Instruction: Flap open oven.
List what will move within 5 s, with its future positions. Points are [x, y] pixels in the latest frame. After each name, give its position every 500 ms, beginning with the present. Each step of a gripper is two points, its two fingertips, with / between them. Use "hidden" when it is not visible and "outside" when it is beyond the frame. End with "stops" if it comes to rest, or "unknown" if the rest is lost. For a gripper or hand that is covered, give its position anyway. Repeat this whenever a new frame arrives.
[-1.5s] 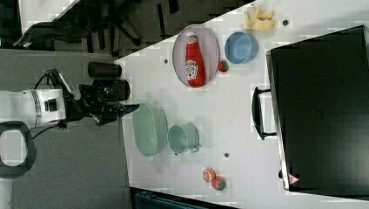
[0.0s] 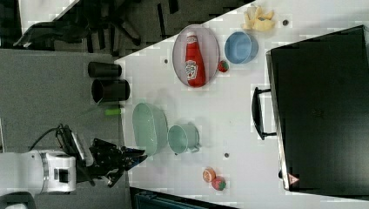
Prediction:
blue oven door with black handle: [273, 113] [273, 113] [273, 113] [273, 113] [273, 113] [272, 112] [270, 112] [268, 112] [264, 112] stops
robot gripper: [145, 151]/[147, 156] [181, 140]/[182, 144] [217, 129]/[218, 132] [245, 122]/[244, 125] [270, 117]/[269, 120] [269, 116]/[268, 118] [268, 115]/[267, 116] [266, 114]/[265, 115] [255, 115]/[254, 116] [248, 116]/[247, 117] [250, 115]/[249, 116]

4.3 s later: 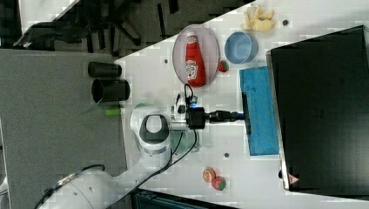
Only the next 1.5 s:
robot gripper: [247, 116]/[246, 117] [249, 115]/[248, 116] [245, 115]/[244, 116] [227, 114]/[225, 116]

